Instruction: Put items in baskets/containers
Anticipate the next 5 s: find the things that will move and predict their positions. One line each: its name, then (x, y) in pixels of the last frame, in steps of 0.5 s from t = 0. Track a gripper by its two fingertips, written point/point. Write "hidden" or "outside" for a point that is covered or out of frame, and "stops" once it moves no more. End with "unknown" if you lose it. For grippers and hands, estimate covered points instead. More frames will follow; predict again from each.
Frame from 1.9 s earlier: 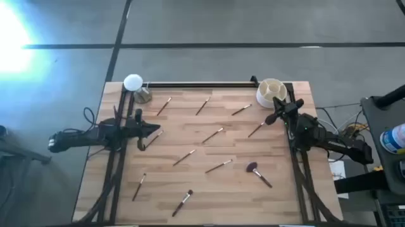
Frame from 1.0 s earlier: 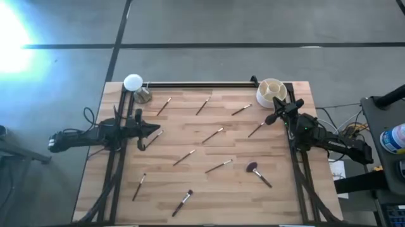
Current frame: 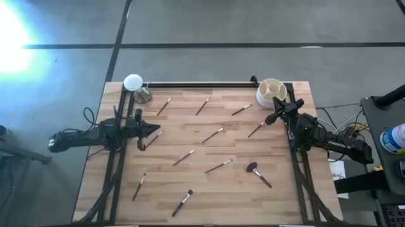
robot's right gripper: (273, 98)/(274, 98) (273, 98)/(274, 98) (269, 100)/(269, 99) (259, 101)/(259, 101) (252, 109)/(252, 109) (262, 118)/(264, 119) (268, 119)/(271, 120) (265, 118)/(268, 119) (262, 118)/(264, 118) (257, 115)/(257, 115) (257, 94)/(257, 94)

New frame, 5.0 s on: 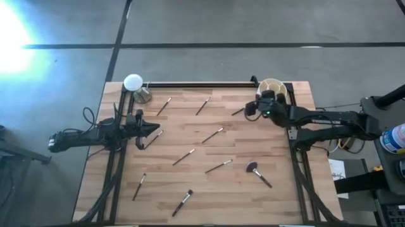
robot's left gripper: (161, 128)/(161, 128) (161, 128)/(161, 128) (161, 128)/(161, 128) (161, 127)/(161, 127) (162, 128)/(162, 128) (162, 127)/(162, 127) (164, 127)/(164, 127) (167, 120)/(167, 120) (168, 126)/(168, 126) (164, 133)/(165, 135) (160, 129)/(162, 131)
robot's right gripper: (257, 94)/(257, 94) (272, 81)/(272, 81) (278, 79)/(278, 79) (276, 88)/(276, 88) (274, 92)/(274, 92) (272, 89)/(274, 89) (255, 91)/(255, 91) (247, 88)/(247, 87) (242, 91)/(242, 90) (241, 94)/(241, 94) (238, 103)/(238, 103)

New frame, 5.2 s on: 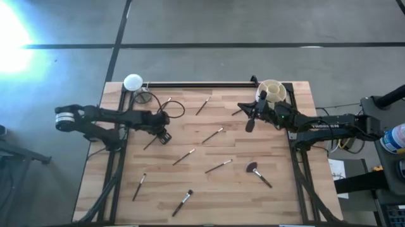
slim makeup brush: (154, 140) (154, 136) (165, 129) (185, 124) (194, 126) (202, 124) (202, 123) (203, 121) (220, 115) (251, 101) (261, 97)
robot's left gripper: (163, 130)/(165, 133) (159, 133)/(159, 133) (181, 116)/(181, 116) (188, 116)/(188, 116) (196, 121)/(196, 121) (204, 118)/(204, 118) (203, 117)/(203, 117) (200, 116)/(200, 116) (191, 117)/(191, 119) (186, 121)/(186, 121) (186, 122)/(186, 122)
robot's right gripper: (237, 105)/(237, 105) (237, 105)/(237, 105) (235, 112)/(235, 112) (222, 120)/(222, 119) (212, 128)/(213, 124) (205, 127)/(206, 121) (197, 121)/(198, 117) (201, 120)/(201, 120) (221, 111)/(221, 110) (251, 95)/(251, 95) (262, 85)/(262, 85)

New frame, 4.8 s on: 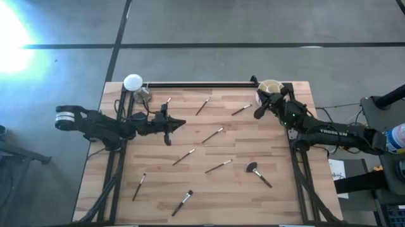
robot's left gripper: (186, 122)/(186, 122) (186, 122)/(186, 122) (186, 121)/(186, 122) (186, 122)/(186, 122) (186, 122)/(186, 122) (186, 122)/(186, 122) (186, 122)/(186, 122) (188, 133)/(188, 133) (184, 140)/(185, 142) (191, 146)/(192, 149) (191, 147)/(193, 150)
robot's right gripper: (258, 90)/(258, 89) (266, 87)/(266, 86) (267, 89)/(267, 89) (267, 89)/(268, 88) (266, 89)/(269, 88) (267, 88)/(268, 88) (259, 92)/(260, 92) (256, 94)/(256, 94) stops

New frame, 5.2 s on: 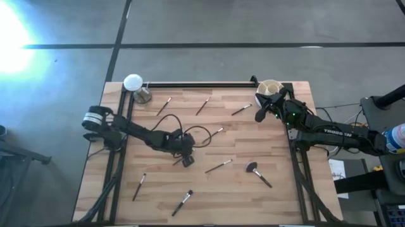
slim makeup brush: (184, 157) (184, 158) hidden hidden hidden (203, 139) (194, 152) (186, 159) (179, 162) stops
robot's left gripper: (191, 148)/(193, 151) (191, 149)/(192, 151) (194, 148)/(194, 148) (203, 140)/(203, 140) (201, 125)/(201, 125) (200, 122)/(200, 122) (199, 130)/(199, 130) (180, 146)/(180, 146) (175, 153)/(175, 156) (167, 157)/(166, 160) (165, 157)/(164, 160)
robot's right gripper: (256, 94)/(256, 94) (256, 95)/(256, 94) (256, 95)/(256, 95) (252, 97)/(252, 97) (237, 109)/(237, 109) (214, 125)/(215, 122) (211, 130)/(212, 124) stops

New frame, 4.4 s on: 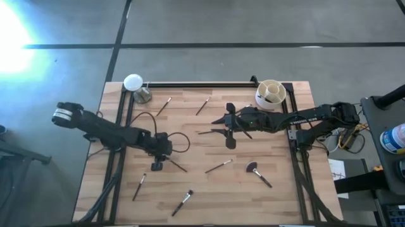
slim makeup brush: (176, 164) (178, 164) (181, 164) (184, 166) (188, 159) (190, 156) hidden hidden (197, 152) hidden hidden
robot's left gripper: (169, 156)/(168, 160) (165, 157)/(165, 160) (165, 159)/(165, 159) (174, 159)/(174, 159) (178, 150)/(178, 150) (180, 149)/(180, 149) (181, 149)/(181, 149) (180, 151)/(180, 151) (180, 151)/(180, 151) (180, 149)/(180, 149) (179, 142)/(179, 145)
robot's right gripper: (212, 130)/(212, 124) (212, 130)/(212, 124) (212, 130)/(212, 125) (204, 143)/(205, 138) (194, 151)/(196, 144) (186, 154)/(188, 147) (185, 151)/(186, 148) (196, 152)/(197, 148) (198, 153)/(198, 150) (195, 150)/(195, 150) (193, 148)/(193, 148)

